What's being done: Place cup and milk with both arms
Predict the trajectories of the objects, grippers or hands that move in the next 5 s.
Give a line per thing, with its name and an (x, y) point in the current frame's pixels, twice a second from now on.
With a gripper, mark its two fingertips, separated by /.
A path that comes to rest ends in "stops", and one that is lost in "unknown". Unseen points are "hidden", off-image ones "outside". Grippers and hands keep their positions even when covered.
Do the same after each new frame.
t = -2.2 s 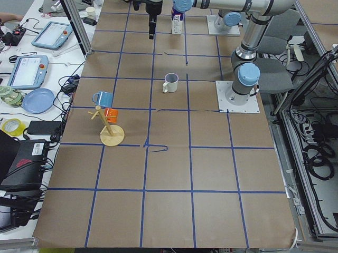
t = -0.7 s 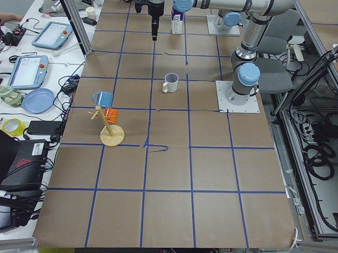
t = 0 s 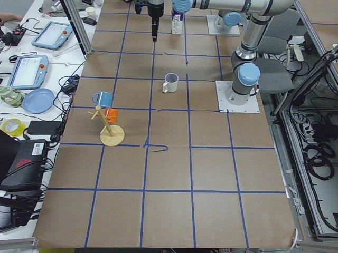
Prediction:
white mug: (171, 83) (171, 83) (171, 83) (171, 83) (171, 83) (170, 80) (169, 70) (168, 62) (169, 56) (169, 51) (170, 50)
left gripper: (155, 42)/(155, 37) (157, 52)/(156, 47) (159, 62)/(158, 58) (162, 72)/(162, 67) (168, 82)/(167, 77) (172, 86)/(172, 81) (171, 74)/(171, 70) (171, 63)/(171, 60) (171, 58)/(171, 55) (172, 53)/(172, 51) (165, 47)/(165, 44)

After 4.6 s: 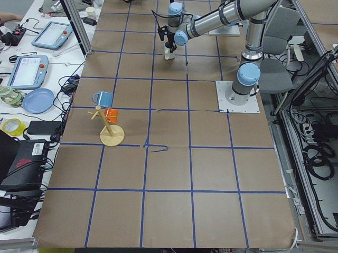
blue and white milk carton: hidden (177, 19) (177, 19) (176, 19) (173, 23) (171, 26) (170, 29) (171, 32) stops
left gripper: (172, 52)/(172, 50) (163, 46)/(163, 42) (158, 44)/(158, 40) (156, 44)/(156, 40) stops
right gripper: outside outside outside (174, 14)/(174, 10) (172, 18)/(172, 14) (170, 22)/(170, 17) (169, 25)/(169, 20) (170, 28)/(170, 23) (170, 31)/(170, 25) outside outside

